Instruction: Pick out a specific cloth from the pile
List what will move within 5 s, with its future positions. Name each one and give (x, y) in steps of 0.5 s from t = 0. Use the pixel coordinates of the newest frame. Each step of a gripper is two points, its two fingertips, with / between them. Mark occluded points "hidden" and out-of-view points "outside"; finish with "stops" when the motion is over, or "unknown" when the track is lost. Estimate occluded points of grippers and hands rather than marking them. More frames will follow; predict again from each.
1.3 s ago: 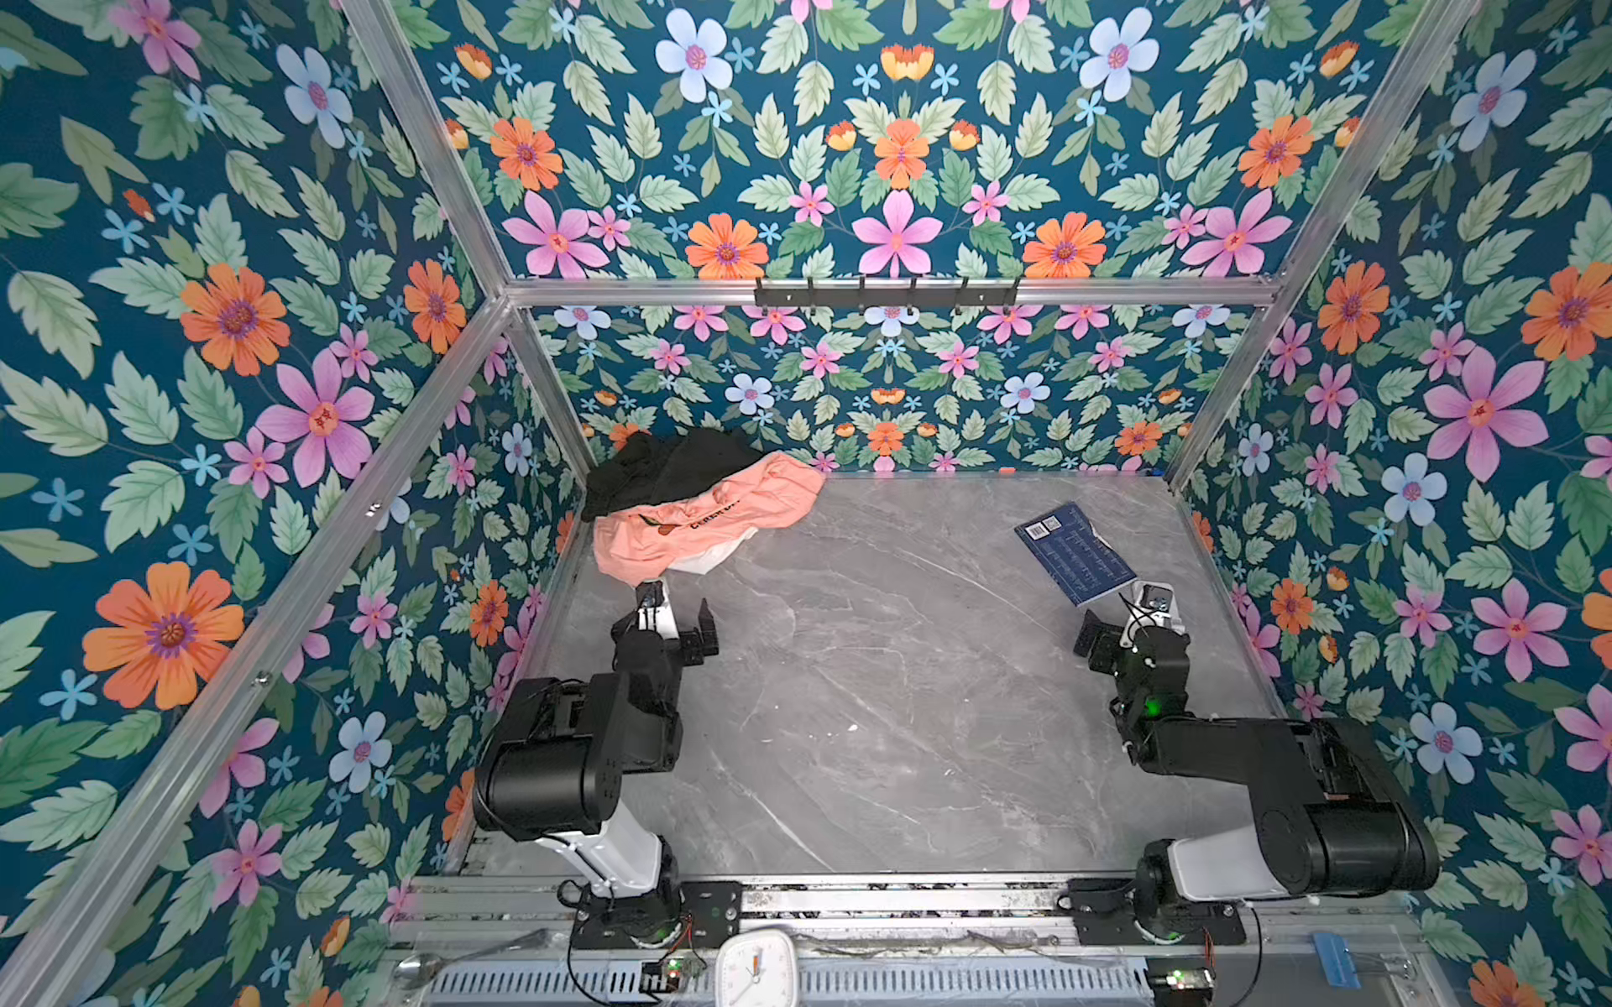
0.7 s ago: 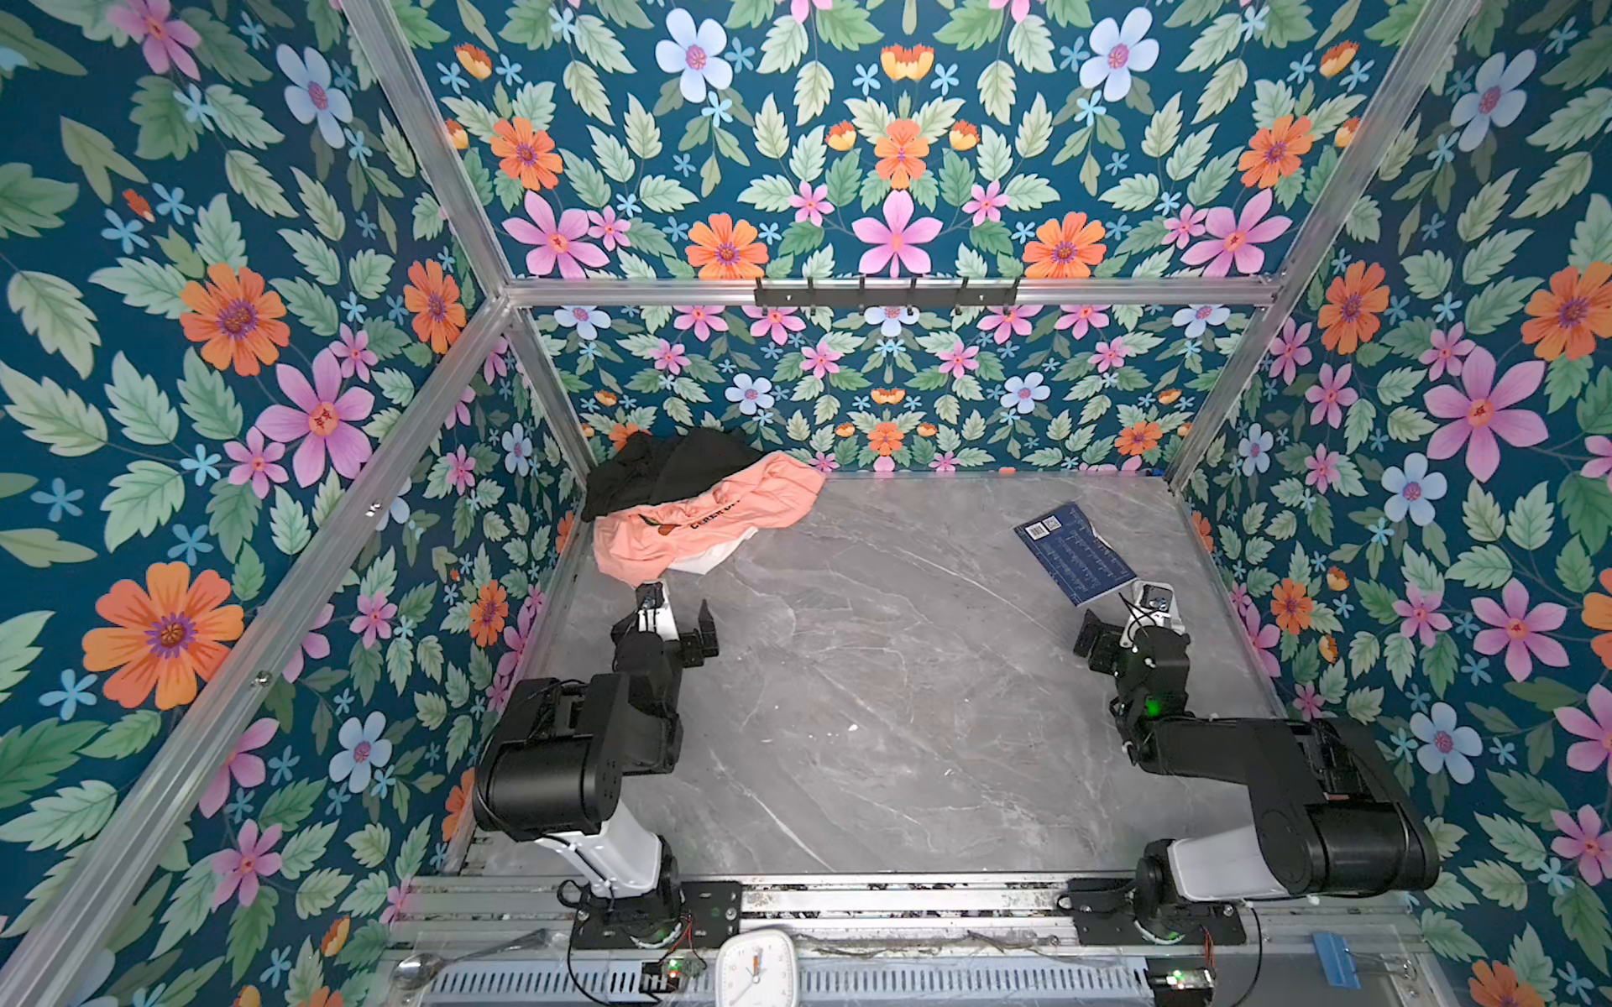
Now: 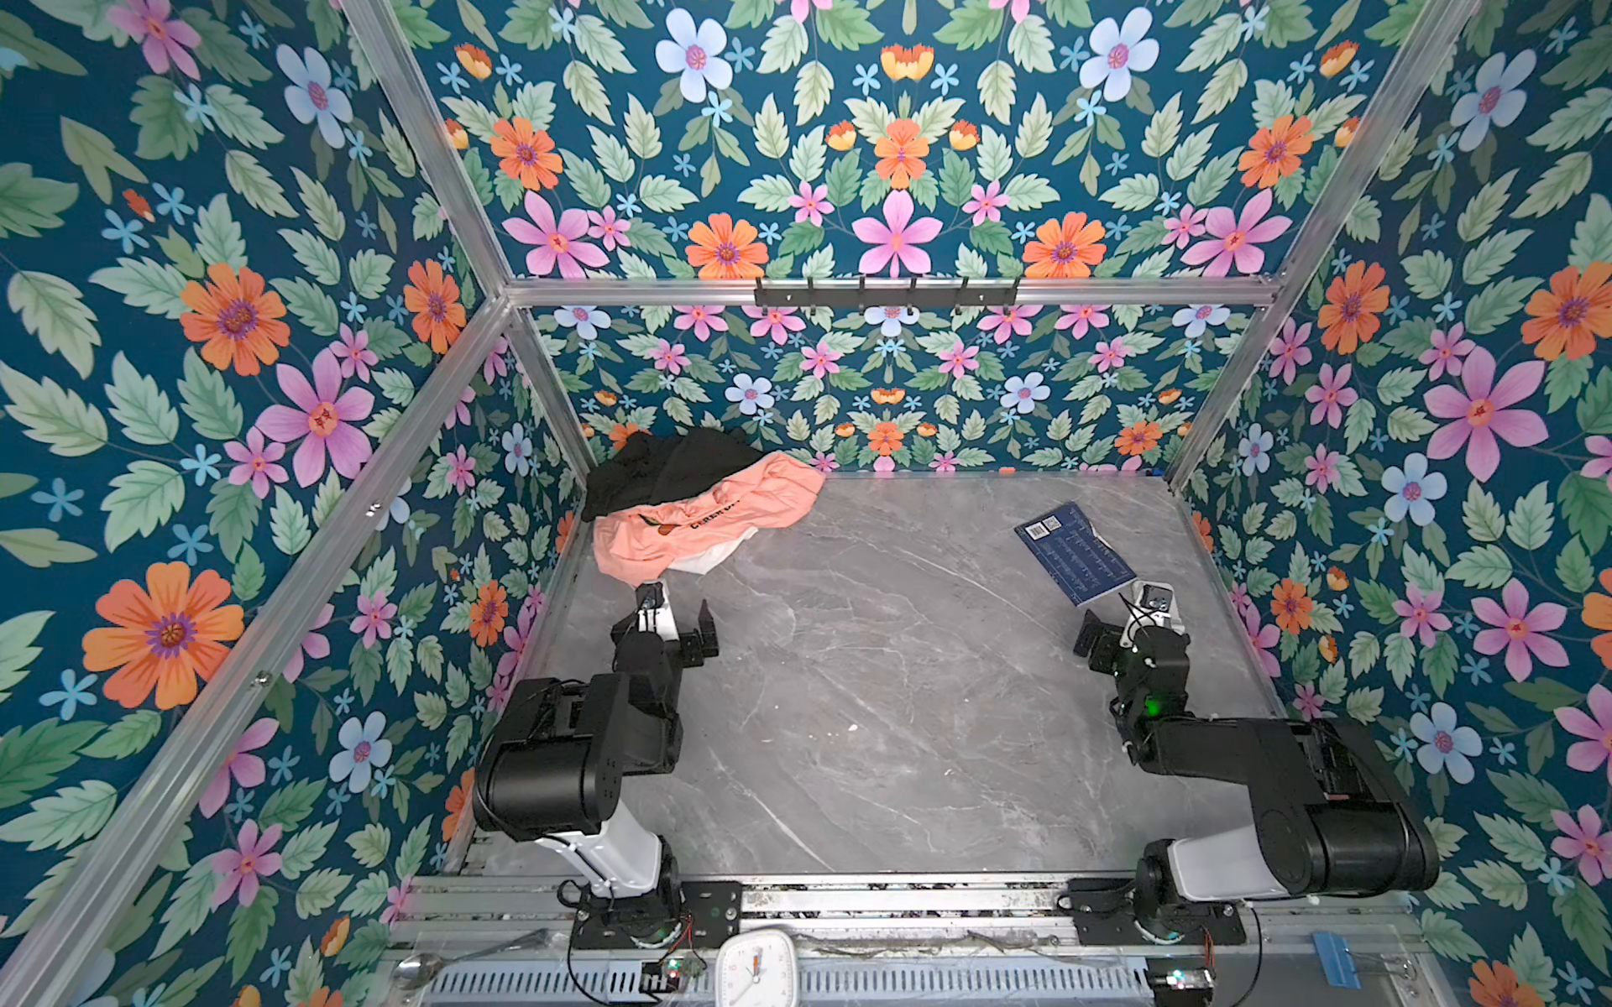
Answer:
left gripper: (627, 607)/(705, 599) (629, 585)/(702, 580) (631, 563)/(699, 561) (632, 541)/(695, 541) (645, 541)/(701, 547) (657, 541)/(707, 553) (662, 540)/(708, 555) (665, 540)/(708, 556) stops
right gripper: (1086, 612)/(1164, 617) (1063, 601)/(1128, 603) (1040, 590)/(1091, 588) (1017, 579)/(1055, 574) (975, 580)/(1010, 573) (933, 581)/(964, 572) stops

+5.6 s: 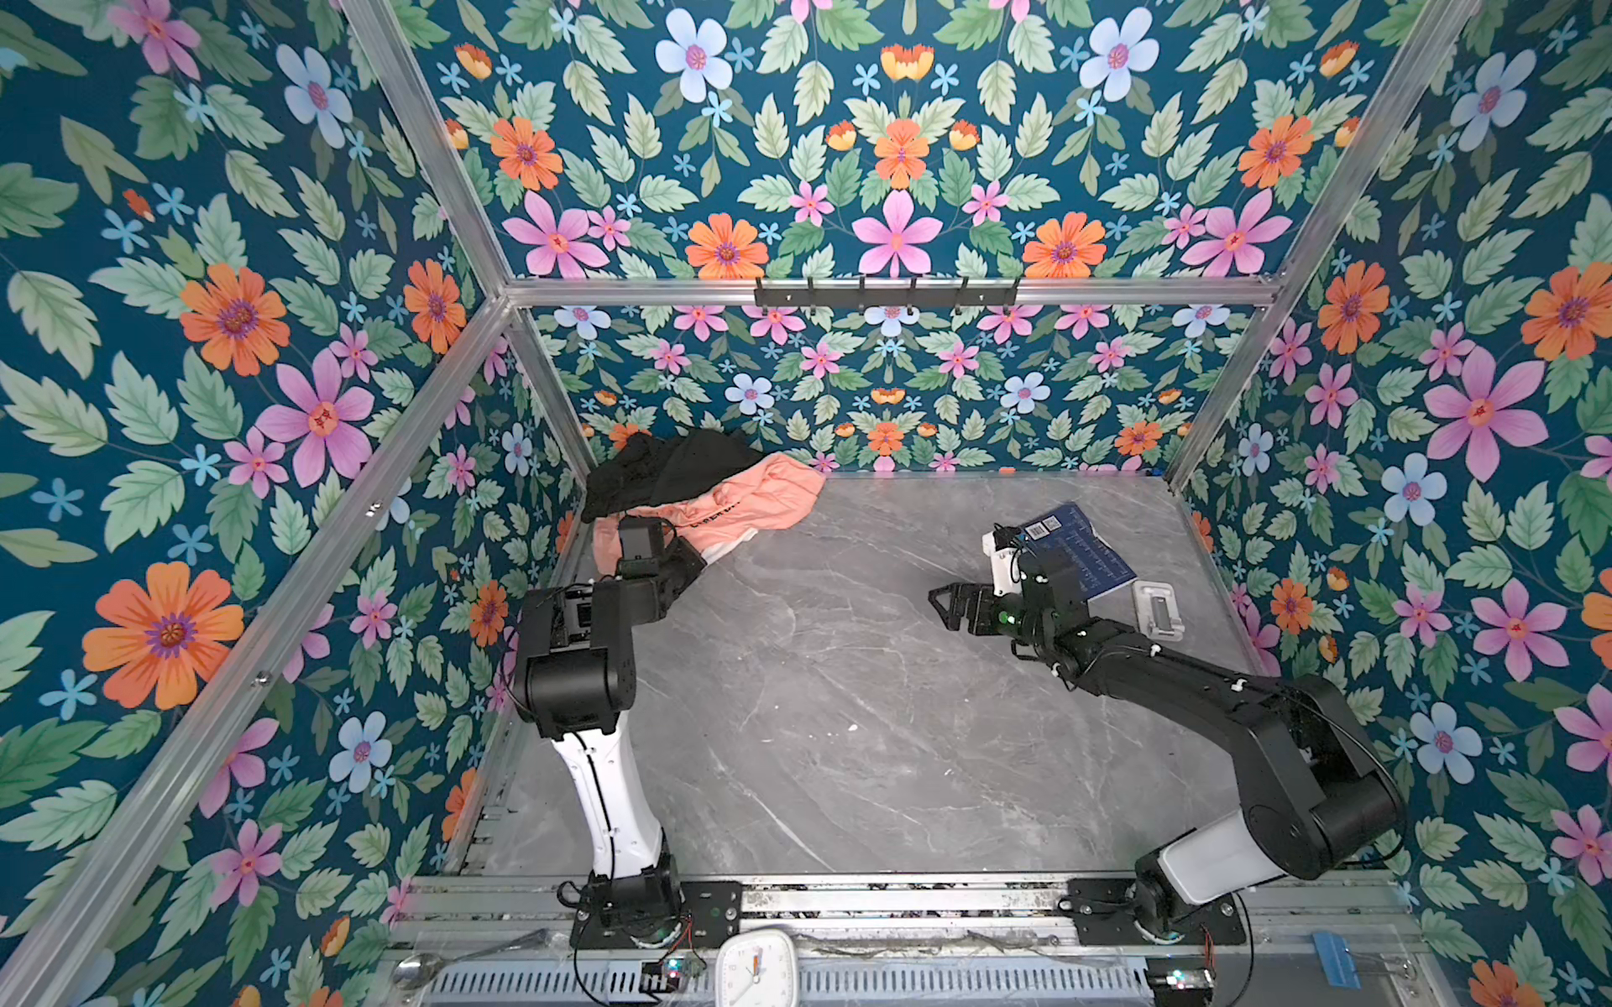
black cloth: (668, 471) (669, 473) (672, 475) (675, 478) (677, 482) (680, 491) (680, 495) (678, 500) (680, 508) stops
left gripper: (683, 541)/(690, 544) (674, 529)/(681, 531) (666, 516)/(674, 519) (661, 508)/(669, 510) (656, 502)/(663, 505) (652, 498)/(659, 501) (649, 496)/(656, 498) (643, 482)/(651, 484) (637, 458)/(645, 461) (633, 434)/(641, 436) (634, 432)/(641, 435)

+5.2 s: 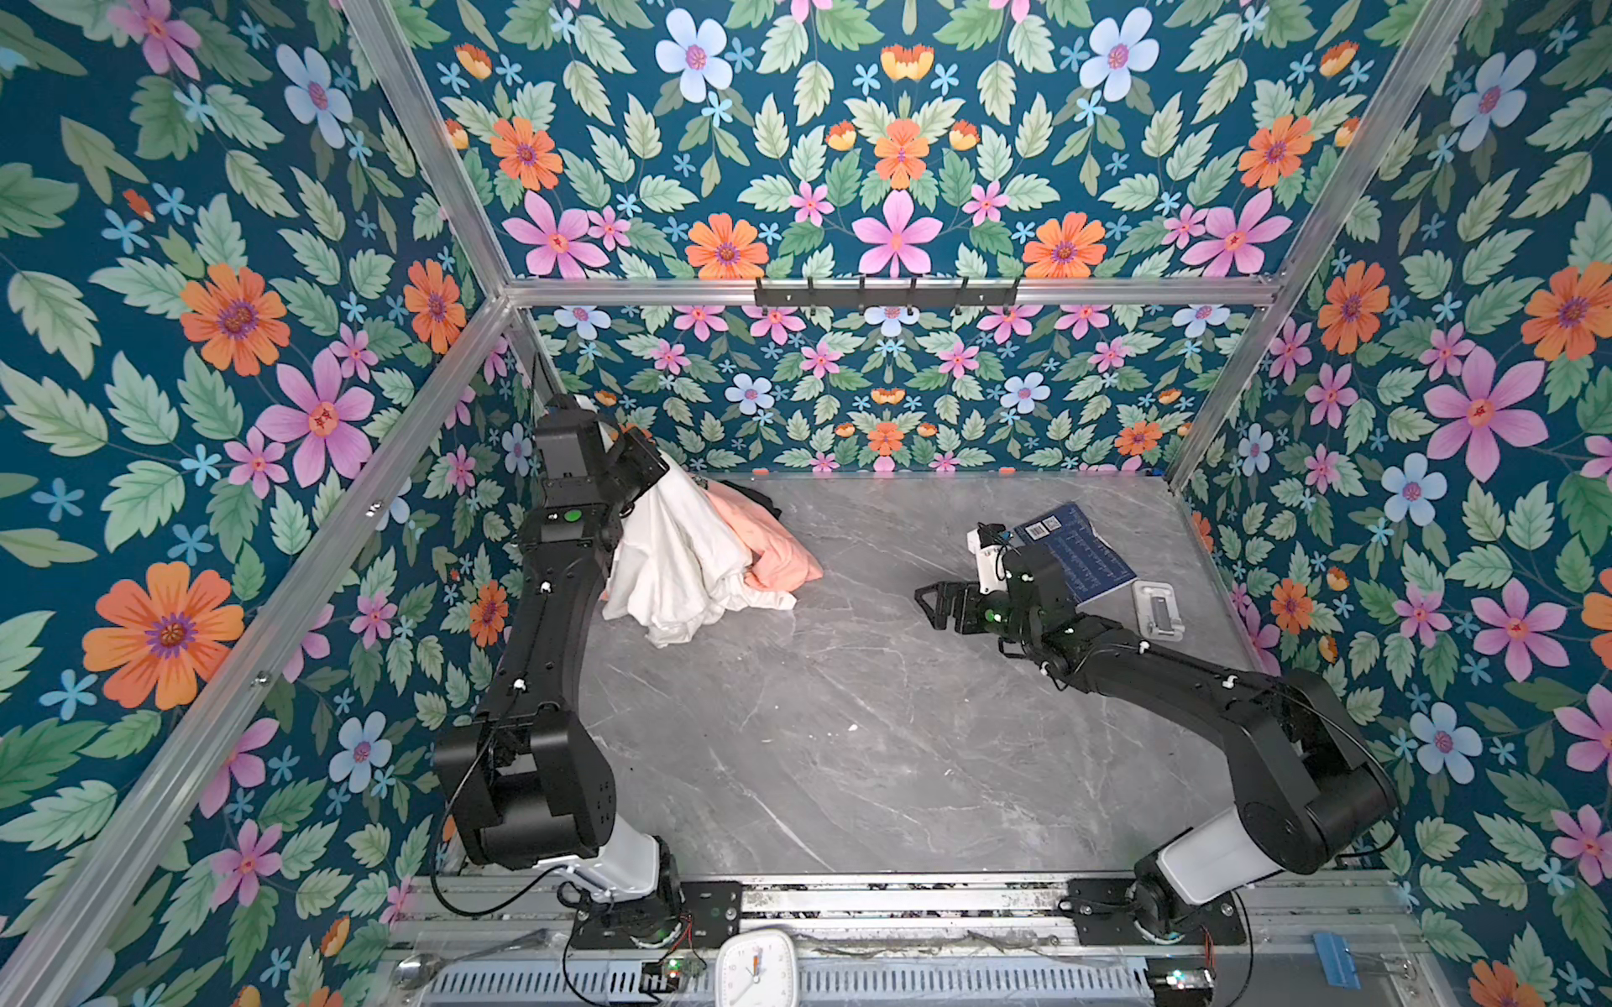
white cloth: (675, 554) (675, 546) (675, 541) (675, 537) (669, 527) (668, 518) (668, 512) (666, 497) (670, 494) (678, 498) (686, 494)
left gripper: (632, 428)/(640, 430) (632, 415)/(640, 418) (632, 408)/(640, 410) (632, 401)/(640, 404) (627, 391)/(634, 393) (625, 382)/(632, 384) (625, 376)/(632, 378) (626, 364)/(634, 368) (637, 364)/(645, 369) (652, 370)/(660, 375) (655, 356)/(663, 361)
right gripper: (914, 592)/(947, 582) (912, 592)/(944, 579) (912, 587)/(944, 577) (912, 587)/(944, 577) (909, 587)/(942, 577) (909, 586)/(942, 576) (908, 582)/(941, 572) (905, 577)/(938, 567) (899, 579)/(938, 565) (892, 582)/(939, 564) (873, 588)/(918, 558)

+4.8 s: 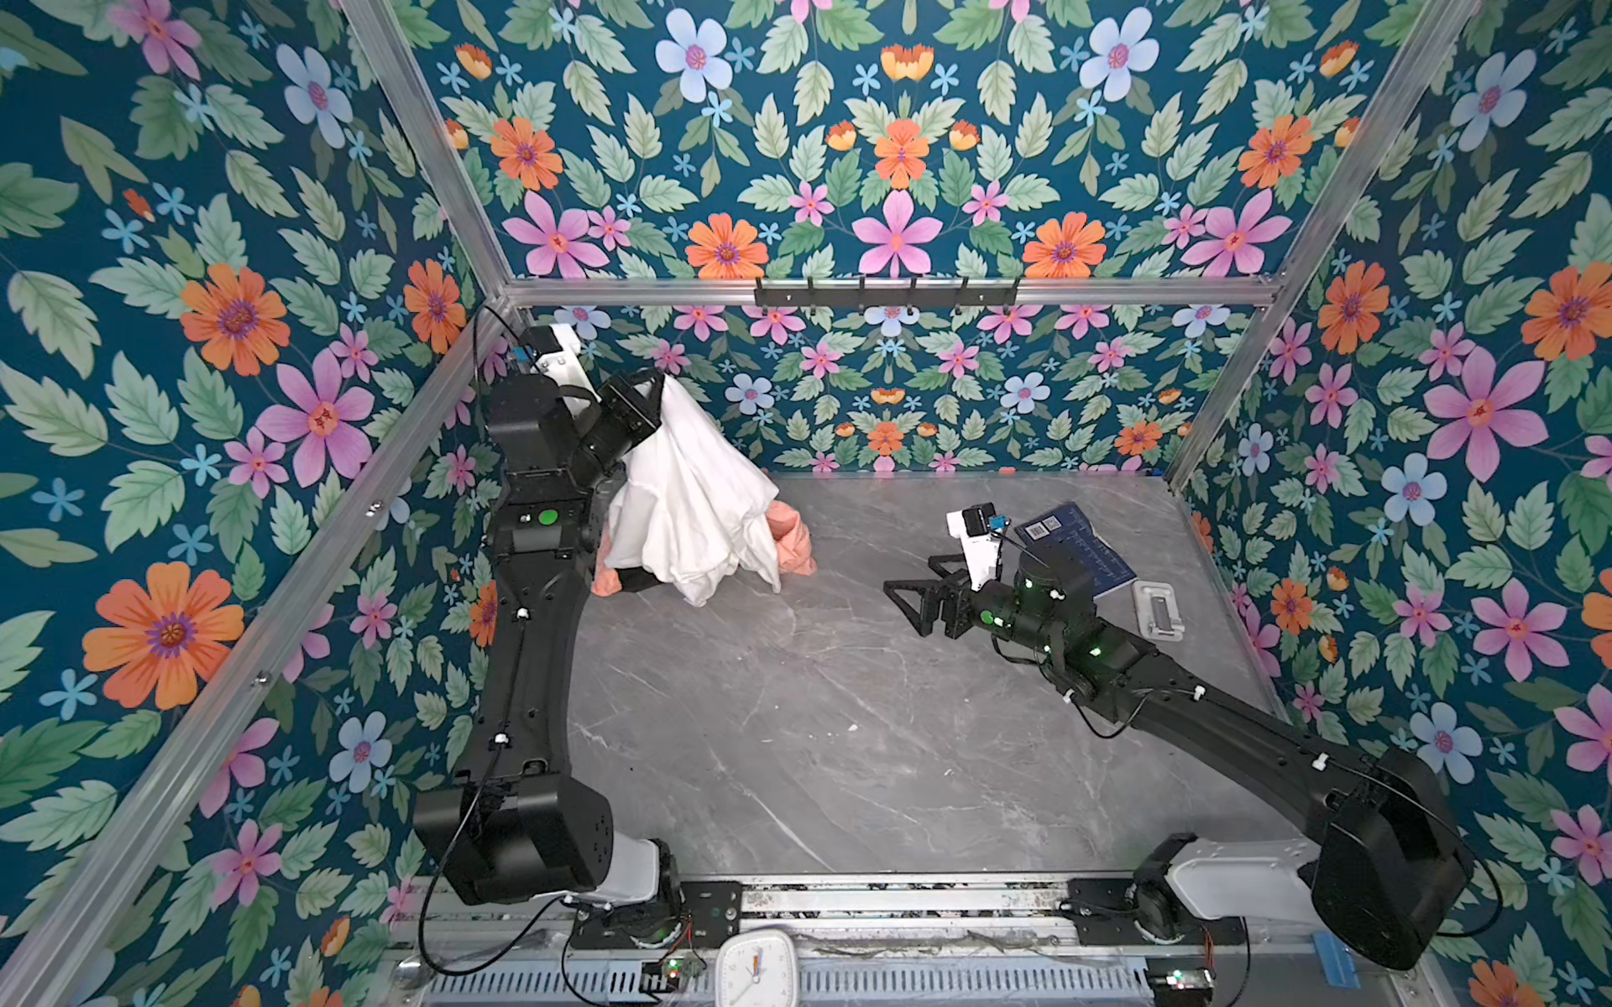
white cloth: (685, 498) (688, 488) (757, 486) (829, 512) (875, 525) (892, 528) (890, 537) (903, 563) (921, 622) (935, 683) (939, 714)
left gripper: (657, 370)/(665, 375) (652, 340)/(660, 345) (730, 348)/(735, 355) (819, 374)/(824, 381) (883, 396)/(888, 403) (914, 402)/(919, 410) (919, 403)/(924, 410) (915, 417)/(920, 424) (916, 485)/(919, 492) (914, 563)/(916, 570) (896, 634)/(896, 642)
right gripper: (884, 584)/(929, 559) (861, 592)/(904, 556) (853, 582)/(894, 544) (859, 559)/(906, 519) (867, 544)/(921, 509) (877, 533)/(928, 511) (901, 523)/(923, 519) (913, 537)/(922, 535) (926, 594)/(933, 590) (941, 656)/(948, 651) (961, 704)/(966, 699)

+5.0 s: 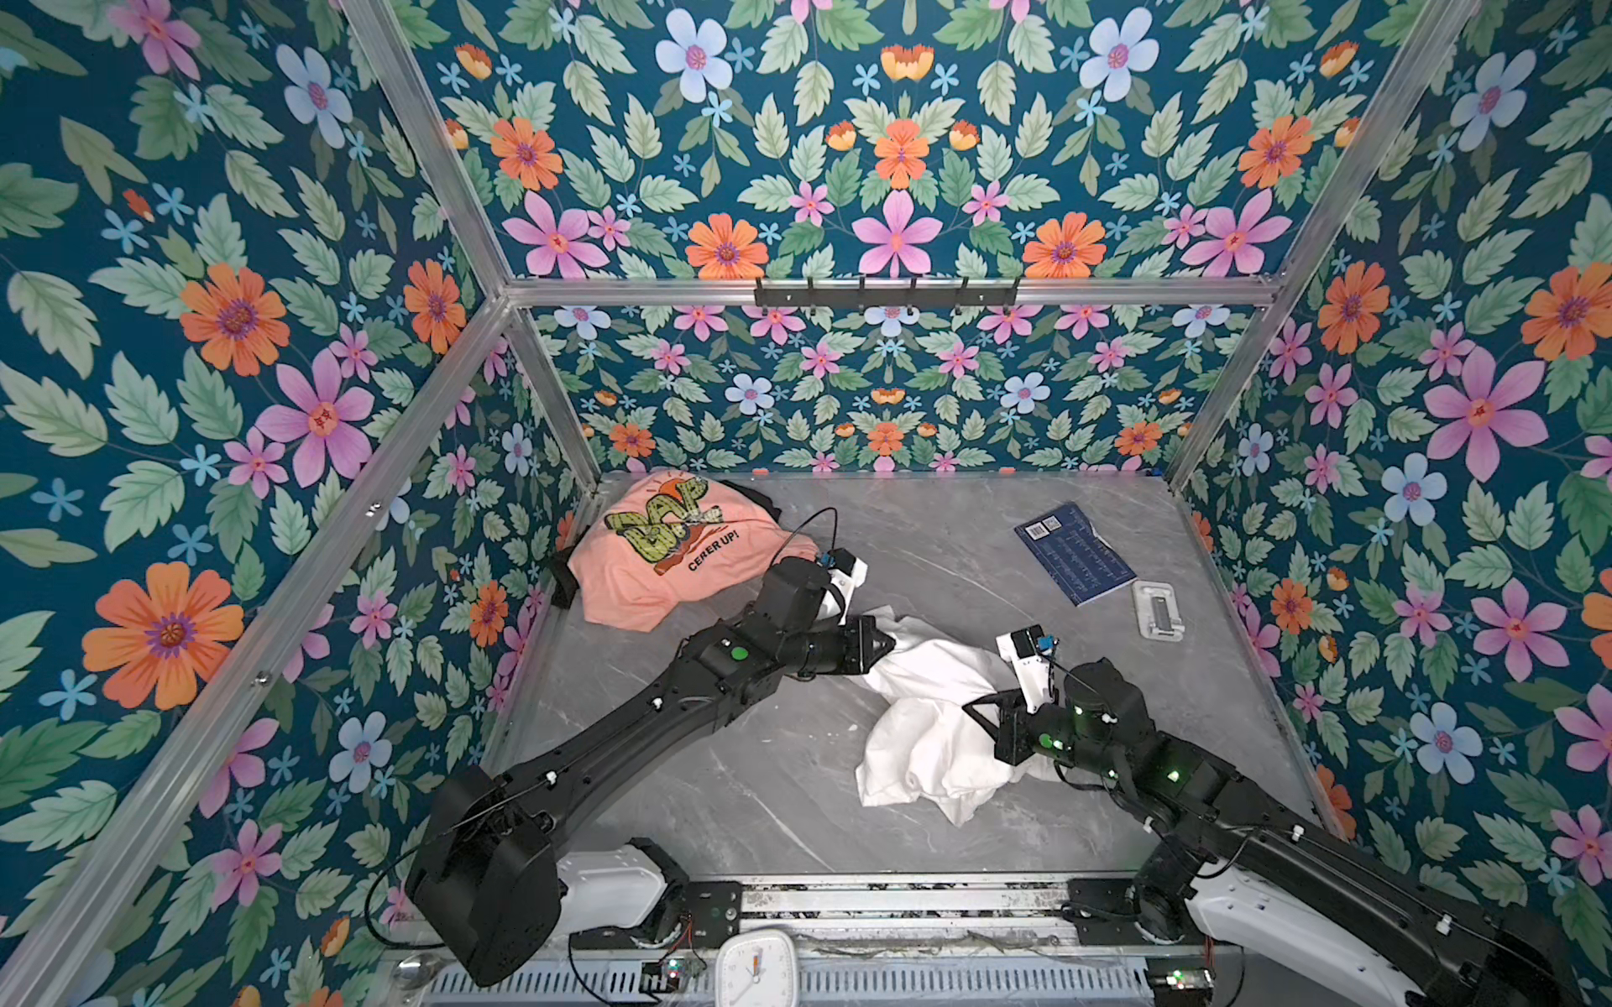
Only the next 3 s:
left gripper: (894, 639)/(894, 647) (879, 700)/(879, 707) (876, 692)/(879, 707) (866, 632)/(879, 649) (711, 621)/(781, 623) (648, 621)/(728, 618) (622, 622)/(703, 617)
right gripper: (962, 707)/(967, 702) (972, 743)/(977, 738) (970, 738)/(990, 725) (987, 697)/(1025, 682) (1023, 655)/(1085, 642) (1060, 634)/(1134, 631) (1078, 622)/(1159, 624)

